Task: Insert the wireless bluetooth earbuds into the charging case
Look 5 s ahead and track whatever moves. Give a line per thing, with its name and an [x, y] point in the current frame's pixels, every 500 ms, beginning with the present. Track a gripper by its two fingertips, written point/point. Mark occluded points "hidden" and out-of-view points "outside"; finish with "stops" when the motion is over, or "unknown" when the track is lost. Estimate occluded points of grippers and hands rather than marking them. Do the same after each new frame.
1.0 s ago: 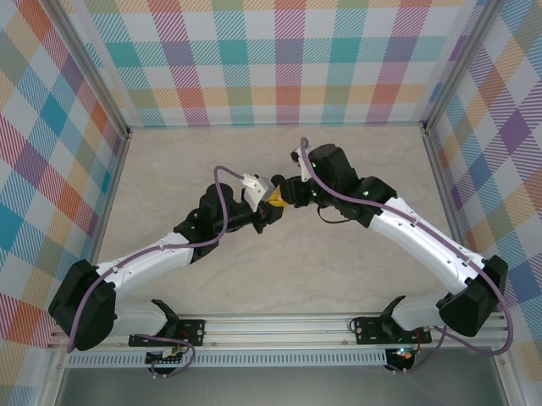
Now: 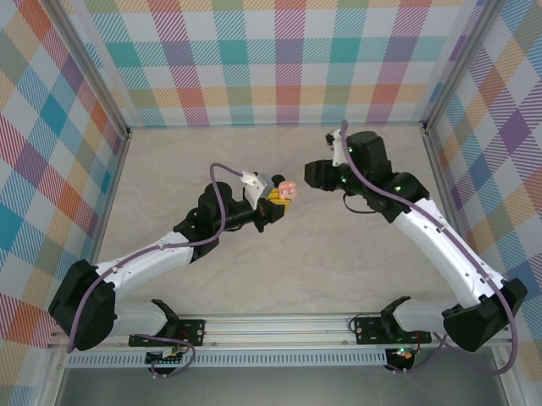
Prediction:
pink round charging case: [287, 190] [298, 190] [301, 195] [301, 200] [300, 196] [285, 191] [269, 213] [266, 212] [274, 210] stops
robot's left gripper: [285, 197]/[289, 202] [297, 197]/[299, 204] [299, 202]/[300, 208] [299, 203]/[300, 210] [298, 199]/[300, 204] [281, 190]/[287, 192] [272, 203]/[278, 202] [269, 207]/[276, 205] [265, 215]/[271, 213] [257, 209]/[266, 208] [195, 196]/[219, 194]
robot's right gripper: [305, 170]/[318, 169] [308, 182]/[315, 181] [301, 183]/[306, 182] [301, 181]/[304, 179] [309, 178]/[314, 177] [330, 181]/[337, 180] [331, 185]/[339, 185] [333, 191]/[342, 191] [334, 193]/[344, 193] [341, 195]/[353, 195] [369, 201]/[387, 204]

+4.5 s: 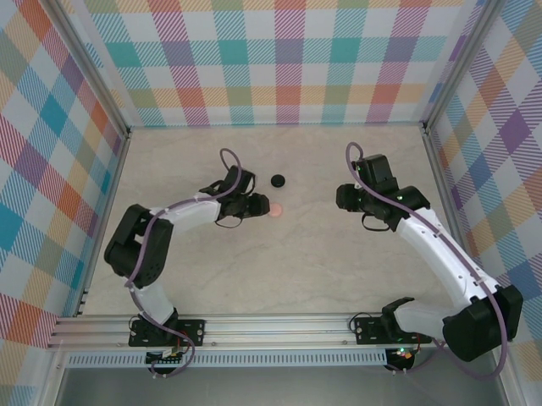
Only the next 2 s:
robot's left gripper: [256, 209]/[266, 207] [194, 196]/[219, 194] [173, 206]/[203, 205] [179, 202]/[207, 203] [178, 199]/[205, 199]
robot's right gripper: [341, 195]/[354, 196] [369, 201]/[387, 204] [370, 202]/[390, 206] [365, 193]/[386, 195] [358, 197]/[385, 197]

